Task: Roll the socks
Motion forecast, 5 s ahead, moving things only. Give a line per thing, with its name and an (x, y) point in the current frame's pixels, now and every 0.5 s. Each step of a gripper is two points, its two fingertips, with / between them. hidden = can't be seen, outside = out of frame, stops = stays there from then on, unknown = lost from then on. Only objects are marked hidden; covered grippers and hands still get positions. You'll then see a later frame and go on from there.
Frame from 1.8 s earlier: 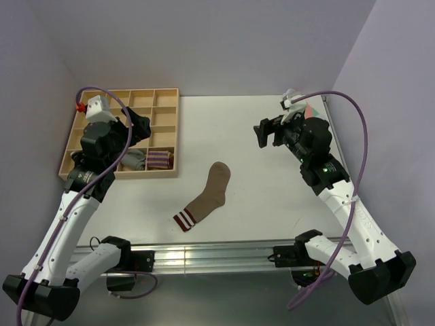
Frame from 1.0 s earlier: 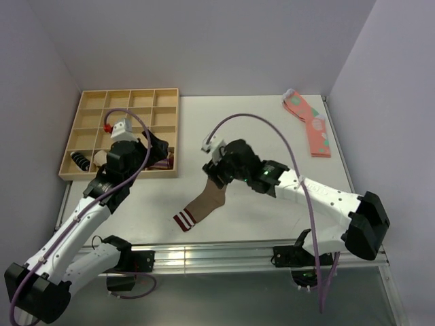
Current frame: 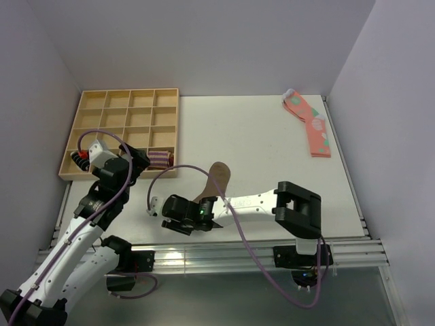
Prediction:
brown sock with striped cuff: (207, 198) (207, 198) (217, 186) (225, 180) (228, 179) (230, 177) (232, 178) (233, 178) stops
robot's left gripper: (125, 167)/(142, 151) (120, 163)/(137, 147) (125, 164)/(141, 148) (155, 171)/(167, 165) (192, 179)/(200, 180) (213, 190)/(220, 194) (225, 199)/(230, 204) (227, 202)/(232, 207) (230, 203)/(233, 206) (234, 204)/(234, 204) (232, 202)/(232, 202)
robot's right gripper: (180, 227)/(183, 218) (179, 228)/(182, 221) (196, 213)/(197, 210) (216, 208)/(216, 207) (223, 208)/(224, 208) (229, 205)/(229, 205) (231, 206)/(232, 206) (233, 205)/(233, 205) (233, 204)/(234, 204) (234, 203)/(236, 201) (241, 182)/(244, 180)

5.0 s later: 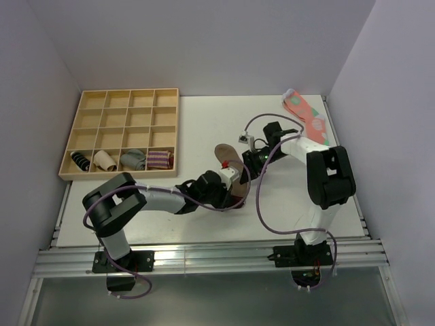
robot's left gripper: (232, 202)/(232, 202) (235, 197)/(235, 197) (236, 203)/(236, 203) (238, 204)/(238, 204) (238, 205)/(238, 205) (238, 205)/(238, 205) (238, 205)/(238, 205) (237, 204)/(237, 204) (234, 197)/(238, 196) (231, 181)/(239, 179) (220, 167)/(230, 164)
robot's right gripper: (240, 182)/(243, 181) (249, 179)/(251, 174) (260, 201)/(261, 191) (254, 211)/(253, 200) (247, 207)/(247, 195) (245, 206)/(245, 195) (243, 203)/(243, 198) (245, 201)/(245, 201) (250, 198)/(250, 198) stops

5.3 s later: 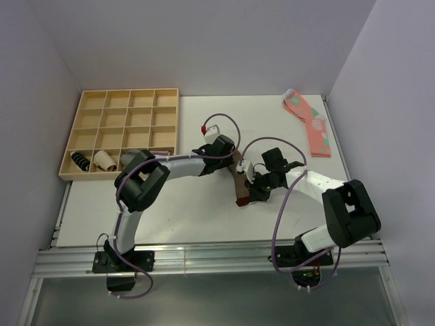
robot's left gripper: (223, 162)/(231, 159) (224, 160)/(224, 160) (217, 161)/(217, 161) (214, 163)/(214, 163) (211, 168)/(214, 167) (210, 185)/(218, 186) (236, 190)/(242, 194) (249, 198)/(253, 202) (245, 197)/(249, 201) stops

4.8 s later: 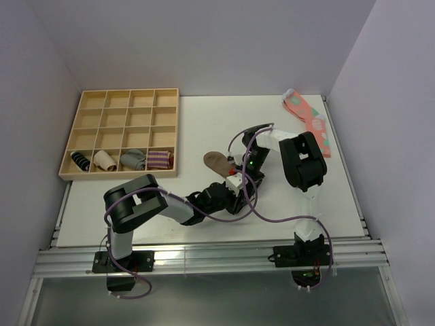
robot's left gripper: (243, 197)/(248, 201) (242, 196)/(247, 201) (241, 196)/(246, 200) (245, 197)/(246, 198) (244, 196)/(245, 197) (240, 200)/(241, 200) (238, 205)/(239, 205) (237, 208)/(237, 208) stops
robot's right gripper: (248, 198)/(248, 198) (248, 198)/(248, 198) (248, 197)/(248, 197) (247, 196)/(251, 195) (247, 181)/(252, 179) (254, 187)/(257, 182) (250, 207)/(251, 198) (244, 210)/(243, 201) (242, 212)/(241, 203) (240, 209)/(240, 205) (241, 207)/(241, 205)

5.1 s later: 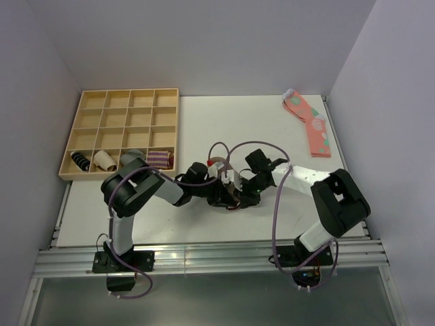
brown sock with striped cuff: (230, 181) (232, 182) (236, 183) (239, 183) (240, 183) (240, 183) (241, 183) (243, 183) (245, 184) (246, 186) (246, 189)
robot's left gripper: (234, 205)/(236, 205) (225, 196)/(228, 195) (231, 196)/(235, 198) (238, 196)/(244, 202) (241, 198)/(246, 205) (245, 200)/(249, 205) (248, 203)/(249, 203) (252, 201)/(252, 202) (250, 202)/(251, 202) (246, 205)/(246, 205) (244, 208)/(245, 208)
robot's right gripper: (242, 206)/(242, 204) (248, 205)/(248, 203) (251, 207)/(251, 206) (253, 206)/(253, 206) (253, 206)/(254, 206) (253, 206)/(254, 206) (254, 206)/(255, 206) (254, 202)/(257, 201) (254, 183)/(259, 181) (262, 185)/(265, 181) (264, 196)/(266, 188)

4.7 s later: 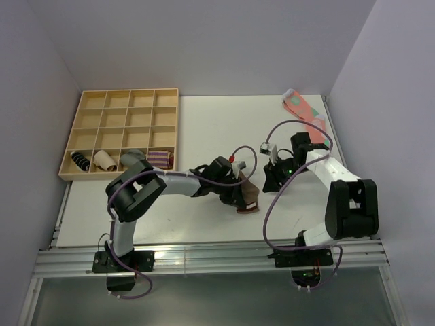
robot's left gripper: (244, 208)/(245, 208) (244, 209)/(245, 209) (244, 212)/(245, 212) (243, 212)/(243, 212) (242, 213)/(243, 213) (240, 212)/(242, 212) (239, 207)/(241, 206) (231, 198)/(235, 198) (243, 201)/(247, 205) (248, 204)/(252, 210) (254, 206)/(255, 207)
robot's right gripper: (263, 190)/(266, 185) (261, 208)/(261, 199) (255, 214)/(254, 202) (252, 219)/(251, 209) (250, 215)/(250, 212) (250, 214)/(250, 212) (253, 213)/(253, 210) (258, 213)/(258, 212) (260, 210)/(261, 210) stops

